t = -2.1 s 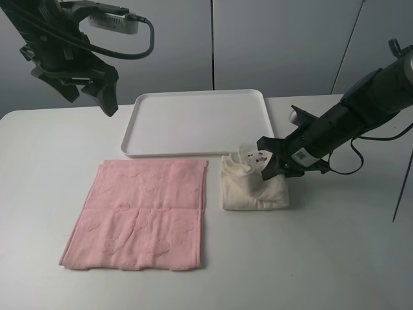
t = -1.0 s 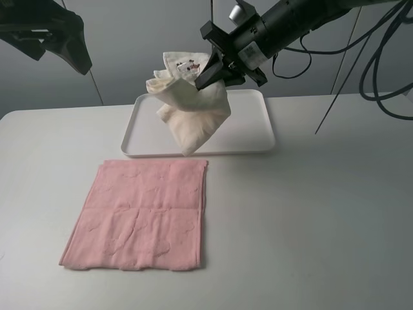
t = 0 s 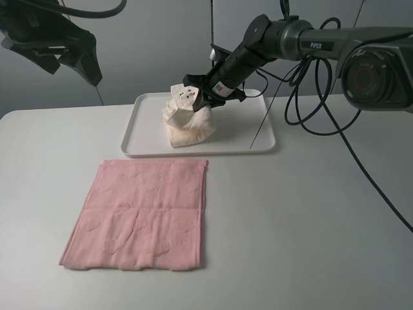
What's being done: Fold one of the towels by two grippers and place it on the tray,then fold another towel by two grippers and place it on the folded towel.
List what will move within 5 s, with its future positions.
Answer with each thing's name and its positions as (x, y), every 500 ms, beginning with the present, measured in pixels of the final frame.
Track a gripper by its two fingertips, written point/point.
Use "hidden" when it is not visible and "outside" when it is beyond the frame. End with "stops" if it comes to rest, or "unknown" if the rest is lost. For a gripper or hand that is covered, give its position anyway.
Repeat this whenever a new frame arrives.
cream towel: (188, 118) (199, 118) stops
left gripper: (53, 74)/(96, 86) (54, 74)/(96, 86) (54, 74)/(96, 87) (39, 74)/(79, 94) (40, 103)/(57, 117) (27, 132)/(35, 163) (36, 139)/(35, 182) (50, 173)/(45, 219) (62, 217)/(54, 267) (73, 224)/(63, 273) (80, 231)/(68, 279)
right gripper: (194, 108)/(197, 111) (201, 113)/(213, 112) (192, 108)/(226, 108) (217, 78)/(253, 67) (236, 63)/(276, 47) (251, 143)/(282, 126) (248, 179)/(274, 162) (230, 208)/(251, 188) (211, 250)/(221, 225) (207, 252)/(215, 227) (204, 252)/(212, 227)

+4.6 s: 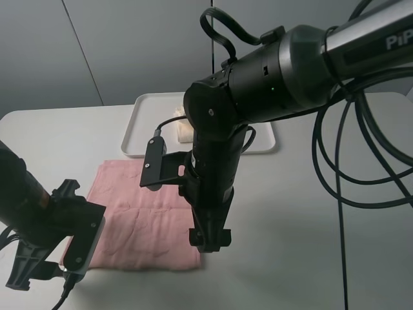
left gripper: (76, 226)/(66, 275) (81, 233)/(68, 281) (83, 235)/(69, 283) (84, 235)/(71, 282) (85, 234)/(72, 282) (85, 234)/(72, 282) (85, 234)/(72, 282) (85, 234)/(73, 281) (83, 249)/(78, 268) (84, 250)/(82, 255) (87, 240)/(86, 245)
right gripper: (206, 252)/(214, 227) (203, 251)/(211, 227) (201, 268)/(210, 239) (199, 282)/(208, 250) (196, 287)/(206, 253) (193, 291)/(203, 255) (193, 278)/(198, 260) (193, 268)/(194, 263) (193, 268)/(194, 264) (195, 262)/(196, 258) (201, 249)/(202, 245)

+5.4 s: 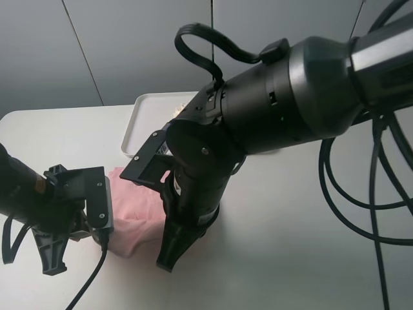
pink towel: (150, 211) (156, 195) (158, 183) (157, 178) (159, 178) (159, 183) stops
left gripper: (92, 230)/(91, 234) (96, 211)/(96, 216) (98, 189)/(98, 193) (95, 172)/(95, 176) (100, 161)/(106, 168) (91, 163)/(110, 173) (74, 163)/(106, 173) (76, 173)/(109, 181) (76, 183)/(108, 191) stops
right gripper: (208, 231)/(209, 227) (214, 210)/(215, 206) (216, 190)/(217, 187) (217, 174)/(218, 170) (209, 173)/(226, 163) (199, 185)/(241, 166) (204, 191)/(252, 176) (199, 185)/(247, 168) (197, 179)/(245, 164) (198, 177)/(246, 164) (195, 183)/(239, 173)

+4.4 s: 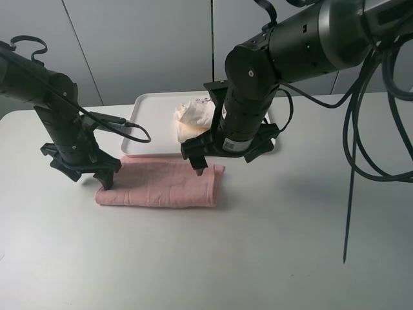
pink towel: (159, 183) (159, 183) (159, 183) (159, 184) (159, 184) (159, 184) (159, 184) (158, 185) (156, 183) (148, 180) (137, 180)
right gripper: (199, 175)/(248, 162) (196, 182)/(241, 170) (192, 188)/(235, 179) (197, 194)/(226, 189) (195, 196)/(226, 189) (191, 196)/(224, 190) (193, 196)/(219, 191) (197, 196)/(205, 192) (193, 189)/(201, 185) (175, 176)/(183, 173) (147, 171)/(155, 170)

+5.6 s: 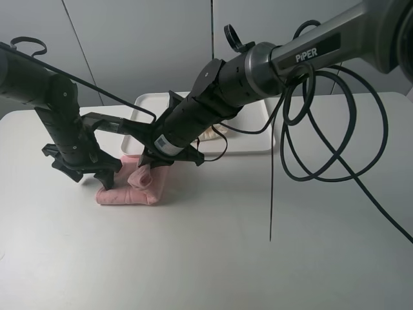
pink towel: (136, 181) (131, 179) (130, 178) (129, 175) (129, 173) (129, 171) (129, 171) (129, 171) (129, 171) (129, 171) (124, 175)
left gripper: (77, 182)/(108, 190) (77, 182)/(108, 190) (77, 171)/(108, 178) (76, 152)/(107, 161) (72, 134)/(104, 144) (65, 105)/(99, 115) (66, 103)/(99, 114) (69, 104)/(102, 114) stops
right gripper: (139, 167)/(147, 169) (127, 161)/(135, 164) (121, 162)/(129, 165) (115, 161)/(129, 165) (106, 161)/(128, 168) (98, 165)/(123, 172) (128, 159)/(161, 166) (137, 164)/(169, 171) (138, 166)/(169, 173) (135, 165)/(164, 174) (135, 171)/(152, 176)

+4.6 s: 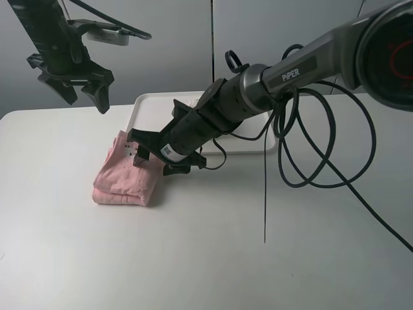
pink towel: (129, 171) (123, 175) (115, 180) (108, 156) (119, 109) (144, 93) (169, 101) (194, 109) (197, 110) stops
left gripper: (71, 105)/(103, 114) (71, 104)/(103, 114) (69, 98)/(102, 108) (53, 76)/(89, 87) (42, 61)/(80, 73) (41, 59)/(79, 71) (41, 59)/(79, 71) (41, 59)/(79, 71) (41, 59)/(79, 71) (37, 54)/(76, 67) outside
right gripper: (134, 165)/(163, 174) (135, 172)/(150, 177) (129, 177)/(139, 179) (119, 153)/(128, 154) (127, 104)/(137, 106) (151, 87)/(160, 89) (176, 94)/(184, 95) (200, 102)/(207, 102) (204, 107)/(227, 105) (203, 99)/(238, 94) (253, 99)/(294, 89)

